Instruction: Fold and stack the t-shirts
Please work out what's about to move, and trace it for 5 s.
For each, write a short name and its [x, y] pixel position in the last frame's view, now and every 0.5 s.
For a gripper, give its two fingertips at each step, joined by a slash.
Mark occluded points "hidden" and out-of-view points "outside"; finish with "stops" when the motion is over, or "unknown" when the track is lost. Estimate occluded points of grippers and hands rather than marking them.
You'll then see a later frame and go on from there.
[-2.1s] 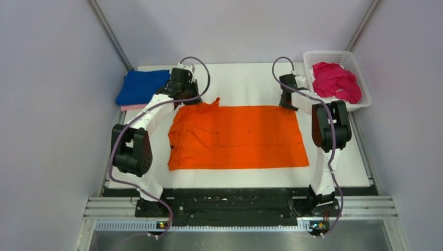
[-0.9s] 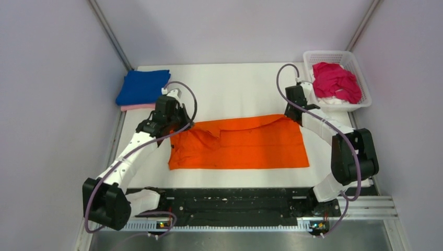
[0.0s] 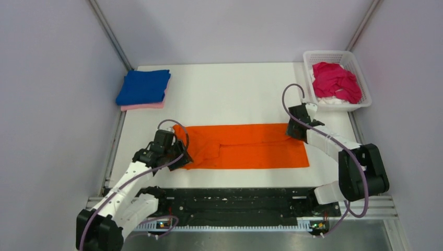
orange t-shirt: [239, 146] [239, 146] [239, 141] [240, 126] [243, 121] [243, 121] [243, 121] [243, 121] [243, 121] [243, 121] [243, 124]
robot's left gripper: [184, 165]/[193, 161] [190, 150]/[204, 142] [195, 136]/[208, 125] [222, 88]/[230, 77] [241, 82]/[246, 69] [228, 78]/[240, 67] [212, 167]/[225, 162] [217, 173]/[223, 171] [221, 177]/[225, 176] [225, 172]/[225, 172] [223, 177]/[223, 177]
robot's right gripper: [291, 132]/[302, 136] [277, 122]/[295, 127] [269, 130]/[287, 134] [250, 152]/[268, 152] [241, 172]/[257, 164] [255, 155]/[273, 154] [265, 163]/[275, 164] [266, 167]/[272, 167] [266, 169]/[270, 169] [268, 171]/[269, 171] [268, 179]/[269, 179]

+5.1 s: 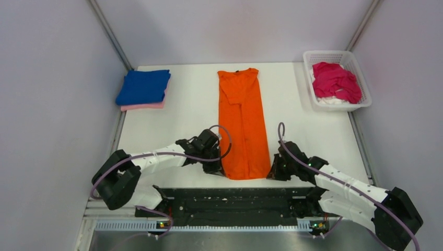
orange t-shirt: [243, 125] [241, 114] [241, 106] [240, 103] [239, 103] [239, 103] stops
robot's left gripper: [225, 175]/[225, 175] [229, 136]/[229, 136] [221, 110]/[221, 110] [224, 102]/[224, 102] [214, 104]/[224, 98] [206, 114]/[220, 107] [199, 135]/[213, 127] [199, 138]/[213, 130] [205, 138]/[219, 130] [212, 132]/[219, 128] [217, 127]/[217, 127]
robot's right gripper: [267, 177]/[267, 177] [260, 138]/[260, 138] [261, 110]/[261, 110] [263, 106]/[263, 106] [257, 98]/[262, 100] [245, 118]/[261, 119] [232, 115]/[248, 114] [228, 90]/[245, 91] [248, 100]/[265, 104] [262, 120]/[275, 125] [259, 126]/[266, 129]

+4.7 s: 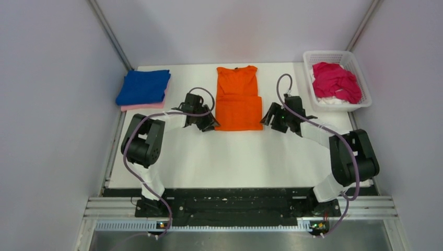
orange t-shirt: [238, 99] [238, 99] [234, 102] [231, 124] [226, 135] [226, 132] [226, 127] stops
robot's left gripper: [215, 128]/[219, 125] [217, 127]/[217, 127] [215, 131]/[215, 131] [206, 144]/[206, 144] [196, 138]/[196, 138] [196, 120]/[196, 120] [202, 107]/[202, 107] [197, 105]/[212, 97] [207, 109]/[221, 103] [215, 101]/[228, 94] [214, 109]/[227, 101]
robot's right gripper: [260, 122]/[271, 127] [259, 126]/[262, 128] [256, 129]/[256, 129] [254, 144]/[254, 144] [252, 138]/[252, 138] [253, 123]/[253, 123] [254, 114]/[254, 114] [251, 104]/[261, 112] [232, 121]/[242, 124] [231, 106]/[242, 109] [234, 105]/[246, 109]

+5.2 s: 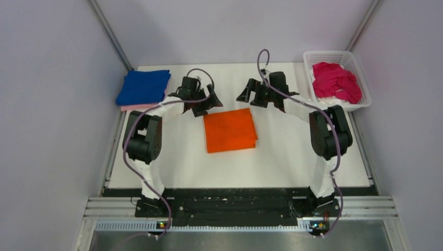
orange t-shirt: [230, 130] [230, 130] [230, 130] [232, 126] [215, 111] [195, 96] [164, 81] [154, 75] [147, 81] [150, 85] [150, 85]
robot's left gripper: [208, 113]/[222, 105] [201, 123]/[215, 115] [207, 134]/[219, 127] [219, 126]/[219, 126] [201, 105]/[201, 105] [181, 89]/[181, 89] [160, 72]/[160, 72] [149, 63]/[149, 63] [133, 72]/[133, 72] [117, 77]/[134, 75] [127, 78]/[144, 70]
robot's right gripper: [236, 100]/[249, 103] [233, 135]/[245, 136] [237, 139]/[250, 140] [266, 119]/[283, 124] [282, 127]/[301, 134] [285, 129]/[305, 135] [286, 128]/[306, 134] stops

